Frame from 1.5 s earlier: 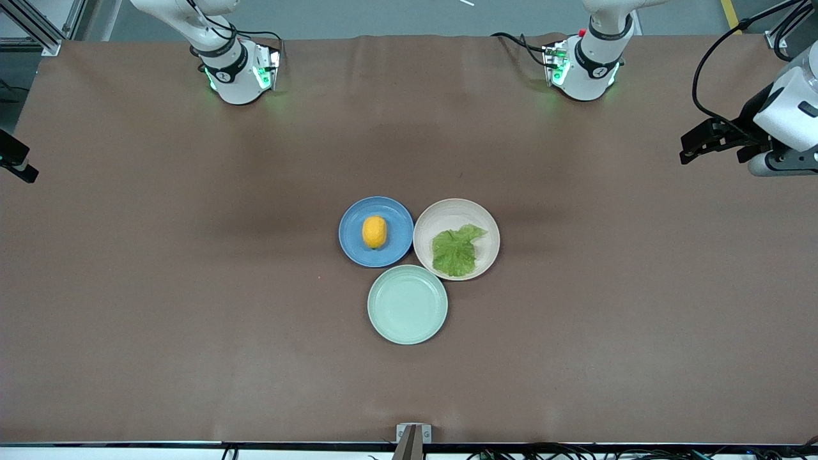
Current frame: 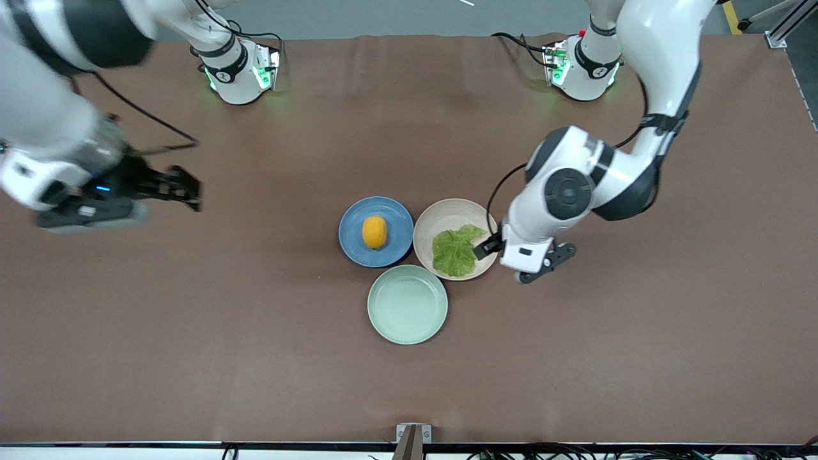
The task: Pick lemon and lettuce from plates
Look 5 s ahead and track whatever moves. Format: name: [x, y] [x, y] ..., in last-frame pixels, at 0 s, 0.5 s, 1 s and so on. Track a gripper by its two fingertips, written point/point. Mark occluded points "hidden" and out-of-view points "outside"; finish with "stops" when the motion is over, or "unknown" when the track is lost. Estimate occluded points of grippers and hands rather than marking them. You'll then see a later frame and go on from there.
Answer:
yellow lemon: [374, 231] [374, 231] [374, 231] [374, 231] [374, 231] [370, 229] [314, 219] [182, 232] [145, 253] [175, 260] [179, 263]
green lettuce leaf: [456, 250] [456, 250] [456, 250] [457, 251] [467, 254] [523, 264] [593, 267] [595, 274] [597, 282] stops
robot's left gripper: [483, 252]/[516, 233] [465, 257]/[484, 235] [458, 254]/[473, 234] [463, 253]/[473, 238] [472, 254]/[473, 253] [544, 265]/[545, 264] [609, 269]/[610, 268] [607, 278]/[614, 271] [640, 295]/[668, 268] [669, 281]/[711, 262] [690, 222]/[742, 210]
robot's right gripper: [143, 214]/[195, 207] [300, 228]/[342, 226] [349, 229]/[384, 228] [359, 224]/[393, 222] [364, 228]/[397, 227] [368, 229]/[388, 228] [304, 207]/[329, 207] [164, 223]/[190, 220] [142, 248]/[165, 245] [169, 255]/[190, 253] [173, 258]/[193, 256]

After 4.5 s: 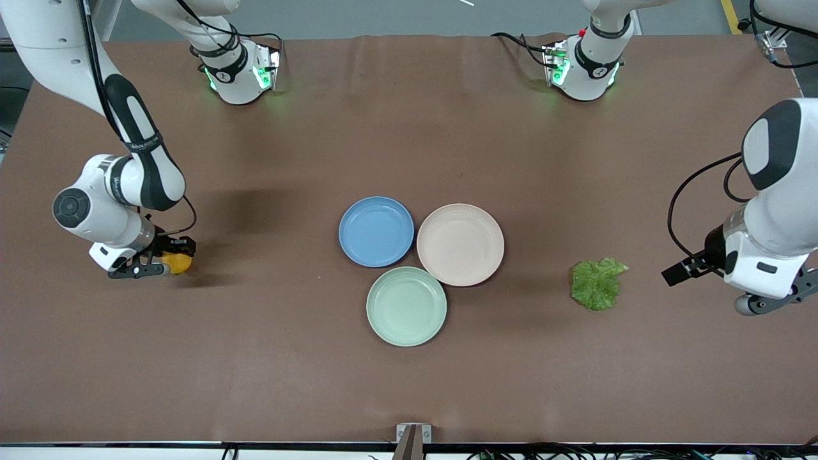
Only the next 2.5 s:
robot's left gripper: [669, 280]/[711, 262] [690, 219]/[743, 207] [677, 158]/[730, 152] [676, 139]/[729, 136] [680, 142]/[734, 140] [687, 140]/[742, 137]
robot's right gripper: [169, 255]/[190, 253] [173, 258]/[193, 256] [144, 249]/[179, 245] [80, 204]/[123, 199] [14, 183]/[67, 180] outside/[44, 179]

